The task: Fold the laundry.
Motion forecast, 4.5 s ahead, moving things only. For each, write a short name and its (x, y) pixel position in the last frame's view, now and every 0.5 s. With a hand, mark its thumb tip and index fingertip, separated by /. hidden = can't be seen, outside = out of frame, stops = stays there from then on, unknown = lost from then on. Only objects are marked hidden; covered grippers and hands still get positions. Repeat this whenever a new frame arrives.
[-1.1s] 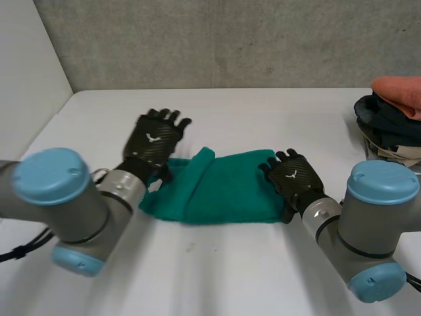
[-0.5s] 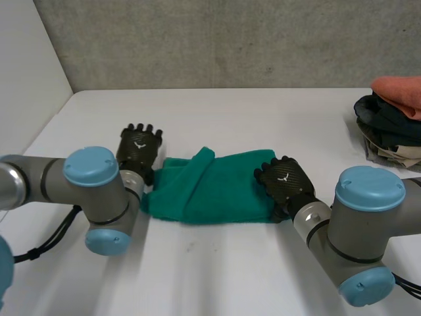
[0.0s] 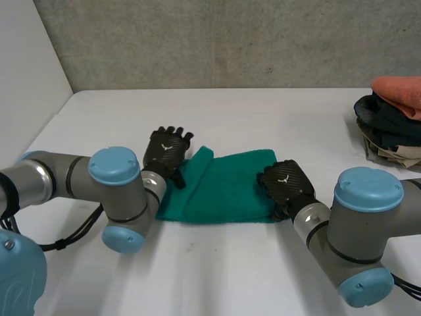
green garment: (212, 188) (223, 191) (214, 196) (212, 198) (208, 200) (207, 200) (202, 191) (223, 146) (334, 31) (401, 87)
left robot hand: (182, 186)/(191, 135) (143, 190)/(155, 133) (142, 185)/(153, 123) (187, 197)/(199, 133) (180, 207)/(191, 148) (204, 181)/(235, 119) (210, 174)/(245, 112) (204, 163)/(239, 98) (197, 130)/(232, 56) (202, 145)/(237, 74)
right robot hand: (274, 218)/(259, 177) (291, 215)/(278, 186) (198, 232)/(171, 208) (236, 213)/(218, 161) (257, 205)/(236, 150) (231, 236)/(206, 182) (218, 223)/(197, 183) (240, 169)/(223, 135) (342, 32)/(329, 3) outside

